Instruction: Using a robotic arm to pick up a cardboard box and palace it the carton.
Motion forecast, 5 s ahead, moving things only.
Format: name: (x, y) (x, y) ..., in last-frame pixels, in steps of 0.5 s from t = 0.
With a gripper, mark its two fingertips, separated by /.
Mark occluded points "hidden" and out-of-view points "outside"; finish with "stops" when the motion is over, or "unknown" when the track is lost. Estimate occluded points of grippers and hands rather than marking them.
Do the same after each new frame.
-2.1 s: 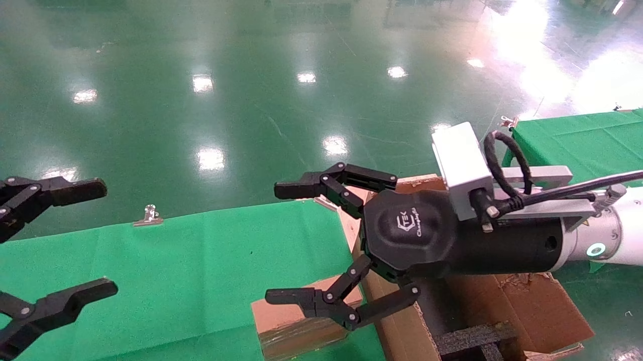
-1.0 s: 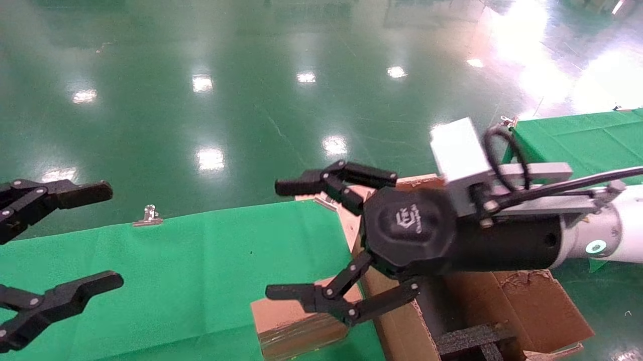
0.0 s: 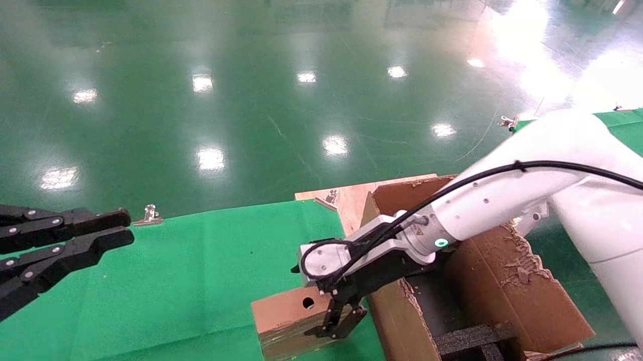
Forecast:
small cardboard box: (305, 319) (305, 319) (305, 319) (305, 319) (301, 311) (302, 239) (303, 167) (431, 173) (489, 184) (501, 198) (513, 212)
robot's left gripper: (53, 248)/(50, 231) (52, 242)/(52, 237) (52, 247)/(50, 232) (48, 266)/(42, 218) (36, 288)/(27, 206) (30, 297)/(20, 202) stops
robot's right gripper: (311, 329)/(297, 280) (321, 328)/(303, 282) (319, 328)/(303, 287) (314, 322)/(304, 295) (300, 291)/(295, 280) (284, 194)/(280, 183) (329, 166)/(326, 155) (452, 164)/(450, 155) (514, 191)/(512, 181) (508, 190)/(509, 182) (516, 198)/(521, 194)

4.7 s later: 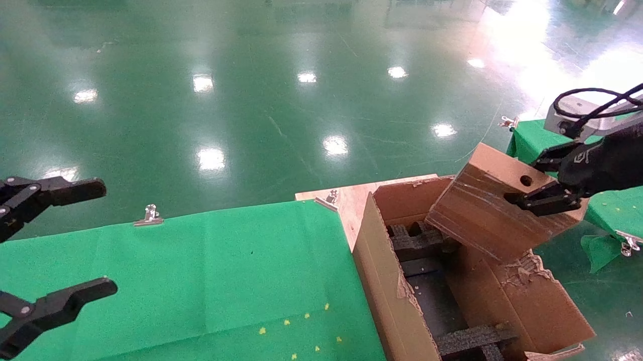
small cardboard box: (505, 204) (518, 218) (515, 220) (515, 246) (506, 254) (497, 262) (487, 270) (481, 279) (479, 286) (474, 287) (467, 289)
robot's right gripper: (508, 192)/(511, 186) (518, 199)/(524, 197) (517, 208)/(523, 205) (513, 231)/(519, 229) (505, 241)/(510, 239) (493, 250)/(498, 248) (482, 261)/(487, 259) (476, 274)/(481, 272) (475, 281)/(480, 279) (477, 278)/(485, 274) (473, 267)/(492, 259)

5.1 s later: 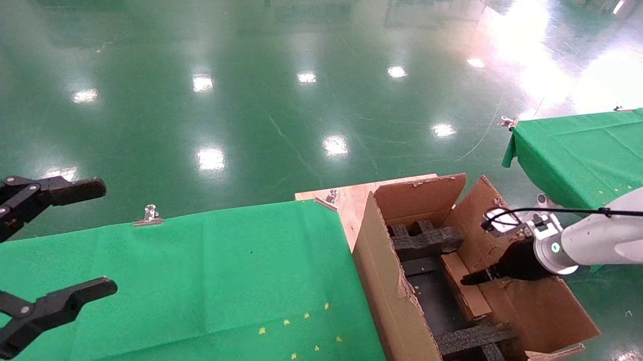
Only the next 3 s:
robot's right gripper: (469, 259)/(491, 249) (421, 198)/(447, 186) (379, 192)/(401, 181) (356, 201)/(377, 186) (313, 222)/(330, 193) (282, 248)/(293, 199) (268, 275)/(274, 203)

